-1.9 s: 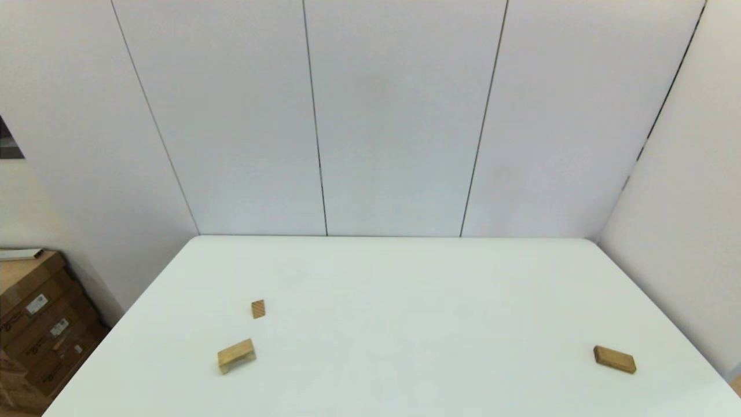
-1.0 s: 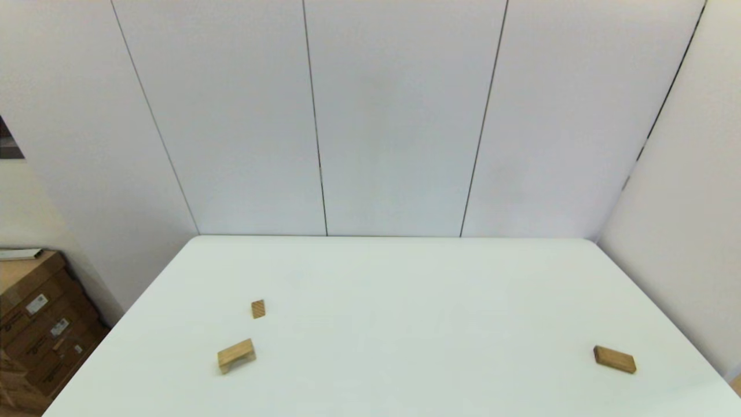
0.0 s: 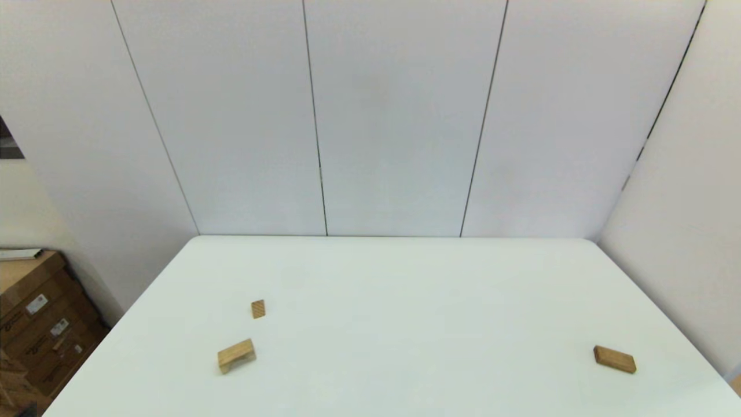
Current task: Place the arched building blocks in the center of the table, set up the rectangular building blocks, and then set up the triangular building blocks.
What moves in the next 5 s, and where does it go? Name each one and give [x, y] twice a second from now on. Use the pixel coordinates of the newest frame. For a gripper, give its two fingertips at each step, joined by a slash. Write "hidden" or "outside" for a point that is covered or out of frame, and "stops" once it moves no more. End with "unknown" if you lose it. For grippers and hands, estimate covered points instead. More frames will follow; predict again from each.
arched wooden block: [236, 356] [236, 356] [236, 356] [236, 356] [236, 356] [236, 356] [236, 356] [236, 356] [236, 356] [243, 354] [274, 343]
robot's left gripper: outside/[32, 401] [65, 359]/[134, 378] [175, 355]/[208, 397] [224, 330]/[245, 367] [217, 333]/[235, 369] [220, 337]/[237, 373] [225, 331]/[242, 366] [234, 334]/[248, 372] [235, 337]/[248, 375] [237, 348]/[242, 364] [236, 346]/[239, 356]

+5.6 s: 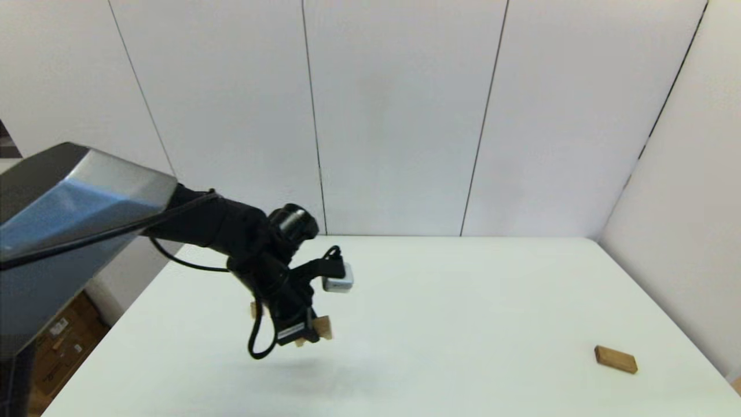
arched wooden block: [313, 331] [343, 352] [374, 373] [400, 391] [411, 402] stops
robot's left gripper: [313, 324]/[315, 336] [362, 342]/[364, 355] [395, 363]/[397, 378] [400, 380]/[402, 396] [411, 391]/[414, 406] [410, 396]/[413, 412] [410, 395]/[413, 413] [412, 380]/outside [422, 288]/[446, 336] [294, 166]/[335, 219] outside/[7, 220]

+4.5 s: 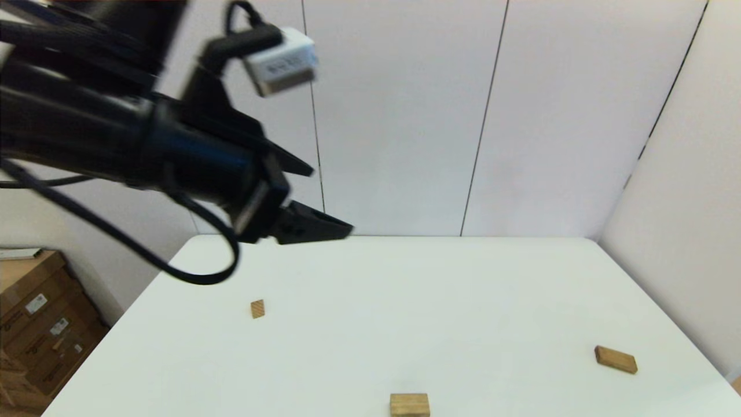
robot's left gripper: [312, 174]/[352, 227] outside/[22, 209] outside outside outside stops
robot's right gripper: outside outside outside outside outside outside [719, 380]/outside [599, 322]/[662, 322] [610, 339]/[653, 323] [623, 363]/[653, 335] [643, 377]/[658, 336]

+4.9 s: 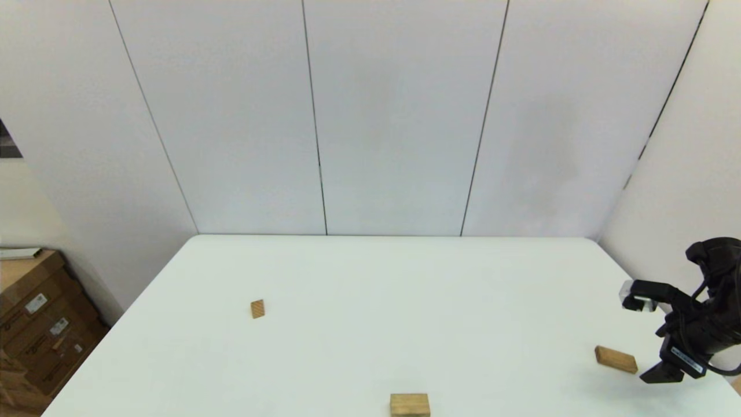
rectangular wooden block: [616, 359] [616, 359] [616, 359] [616, 359] [616, 359] [616, 360] [606, 362] [567, 363] [528, 367] [486, 381] [445, 396]
robot's right gripper: [644, 378]/[660, 337] [627, 385]/[639, 344] [614, 379]/[625, 340] [613, 380]/[623, 341] [613, 381]/[623, 342] [616, 369]/[620, 352] [617, 365]/[619, 357] [594, 347]/[595, 337] [532, 374]/[529, 359] [475, 397]/[470, 380] [425, 411]/[421, 395]

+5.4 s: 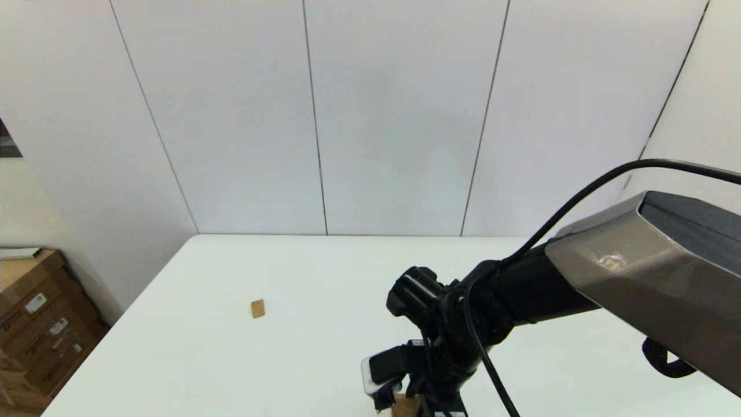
robot's right gripper: [417, 413]/[413, 397] [411, 406]/[408, 391] [414, 403]/[411, 388] [412, 400]/[409, 386] [414, 403]/[411, 388] outside/[407, 376] [438, 377]/[430, 323] [592, 295]/[604, 225] outside outside outside

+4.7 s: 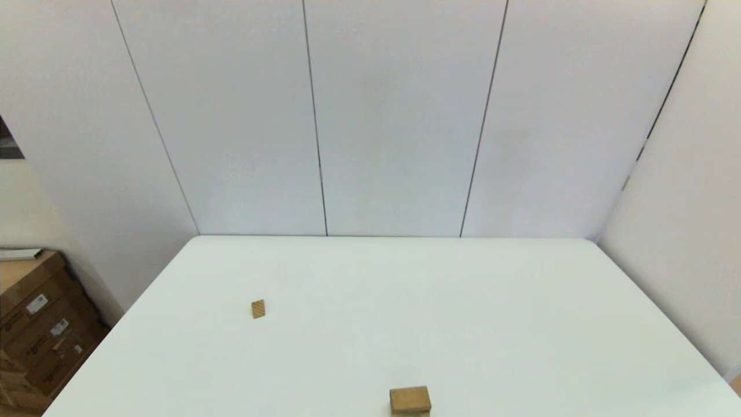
robot's left gripper: outside outside outside outside outside [47, 333]/[125, 321] [209, 293]/[260, 274] [231, 317]/[276, 300] stops

